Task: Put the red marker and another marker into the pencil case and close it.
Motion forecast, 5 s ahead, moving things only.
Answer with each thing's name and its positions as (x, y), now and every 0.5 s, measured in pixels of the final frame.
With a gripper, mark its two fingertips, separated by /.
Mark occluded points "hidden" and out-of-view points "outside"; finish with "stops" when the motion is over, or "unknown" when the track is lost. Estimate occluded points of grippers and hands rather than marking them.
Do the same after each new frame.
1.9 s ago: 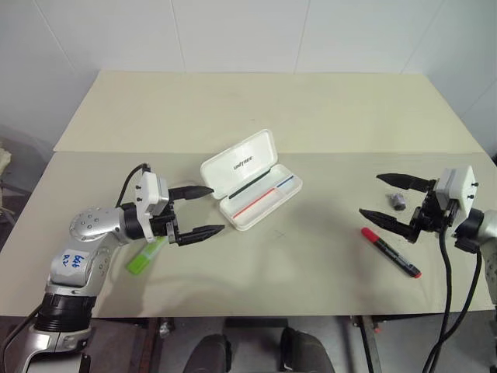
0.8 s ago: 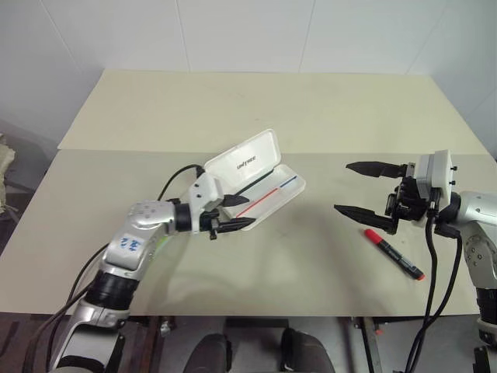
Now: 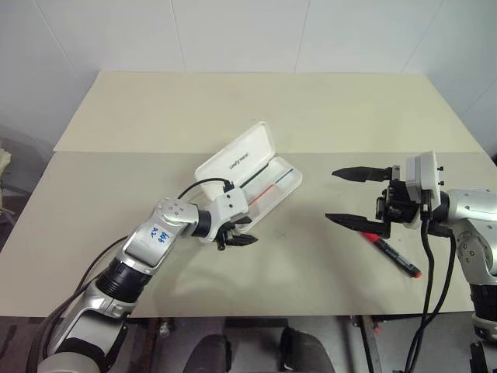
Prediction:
white pencil case: (248, 176) (253, 177) (270, 188) (288, 199) (300, 206) (299, 207) (299, 207) (299, 207) (297, 207) (294, 206) (290, 206)
red-capped black marker: (391, 253) (391, 253) (395, 255) (399, 257) (401, 258) (400, 257) (400, 256) (399, 255) (397, 253) (394, 251) (389, 240)
small purple eraser: hidden hidden hidden hidden hidden hidden hidden (406, 203) (404, 202) (401, 200) (395, 198)
left gripper: (252, 221)/(258, 239) (249, 225)/(251, 232) (254, 233)/(255, 240) (258, 242)/(260, 248) (262, 246)/(263, 254) (266, 243)/(266, 256) (269, 239)/(269, 258) (276, 233)/(276, 256) (271, 214)/(270, 242) (239, 204)/(236, 235) (221, 201)/(219, 232)
right gripper: (332, 173)/(325, 215) (328, 161)/(320, 205) (330, 161)/(321, 205) (331, 161)/(323, 206) (338, 163)/(330, 207) (343, 168)/(335, 211) (349, 173)/(340, 214) (355, 176)/(346, 216) (376, 197)/(365, 230) (399, 226)/(384, 251) (397, 231)/(384, 251)

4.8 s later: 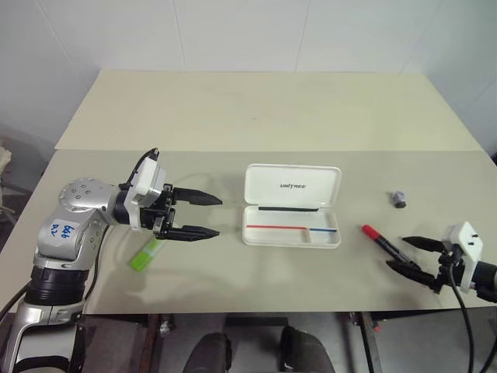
white pencil case: (293, 206) (286, 206) stops
red-capped black marker: (392, 250) (385, 224) (351, 209) (291, 211) (267, 216) (266, 221) stops
green highlighter: (152, 248) (146, 251) (143, 253) (143, 253) (143, 253) (143, 253) (143, 253) (143, 253) (143, 252) (157, 236) (199, 217)
small purple eraser: (399, 200) (390, 196) (384, 194) hidden hidden hidden hidden (386, 196) hidden hidden hidden
left gripper: (222, 203)/(220, 233) (218, 199)/(217, 230) (212, 198)/(212, 228) (207, 201)/(209, 230) (209, 201)/(214, 231) (203, 201)/(210, 229) (164, 219)/(180, 241) (131, 242)/(151, 257) (129, 245)/(147, 255) (152, 232)/(164, 241) (196, 212)/(203, 225)
right gripper: (401, 239)/(386, 263) (391, 219)/(381, 233) (355, 206)/(351, 216) (294, 206)/(293, 218) (267, 202)/(268, 223) (274, 187)/(278, 227) (322, 167)/(320, 210) (334, 171)/(335, 214) (324, 187)/(330, 230) (328, 194)/(334, 237) (341, 205)/(345, 246)

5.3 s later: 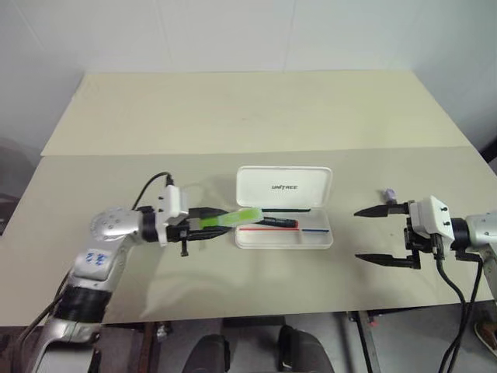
green highlighter: (231, 219) (265, 227) (276, 228) (275, 236) stops
small purple eraser: (391, 197) (391, 197) (391, 197) (391, 197) (391, 197) (391, 197) hidden (357, 183) (338, 213) (313, 232) (315, 235)
left gripper: (228, 213)/(231, 228) (262, 218)/(264, 235) (276, 220)/(276, 236) (276, 218)/(277, 251) (280, 198)/(280, 239) (250, 183)/(256, 222) (245, 178)/(252, 218) (242, 183)/(249, 223) (237, 189)/(246, 227) (237, 190)/(247, 228) (232, 188)/(242, 226)
right gripper: (353, 214)/(355, 256) (363, 218)/(360, 260) (361, 220)/(356, 262) (361, 216)/(355, 257) (394, 183)/(365, 202) (406, 179)/(377, 188) (399, 190)/(383, 193) (361, 178)/(355, 185) (328, 207)/(326, 217) (303, 226)/(303, 236) (304, 226)/(305, 240)

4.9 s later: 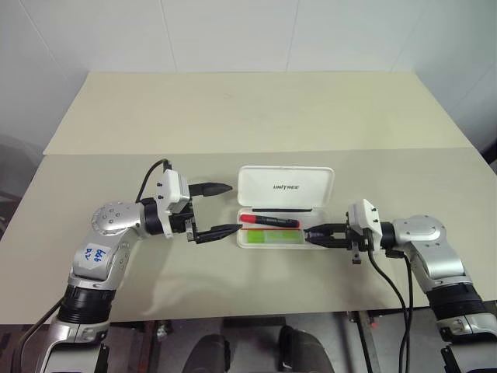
white pencil case: (286, 207) (286, 207) (286, 207) (286, 207) (286, 207) (287, 207) (287, 207) (287, 207) (287, 211) (290, 227) (289, 228)
left gripper: (232, 188)/(242, 226) (233, 187)/(243, 225) (214, 190)/(224, 227) (210, 200)/(210, 204) (210, 169)/(211, 173) (232, 184)/(234, 188) (243, 190)/(244, 194) (224, 174)/(225, 177) (248, 172)/(249, 176) (275, 214)/(275, 218) (272, 206)/(273, 210)
right gripper: (304, 230)/(305, 239) (305, 211)/(305, 244) (342, 196)/(339, 235) (357, 190)/(351, 228) (358, 190)/(351, 227) (357, 190)/(349, 227) (355, 191)/(347, 228) (354, 188)/(346, 226) (353, 190)/(344, 227) (367, 166)/(351, 200) (358, 177)/(347, 212)

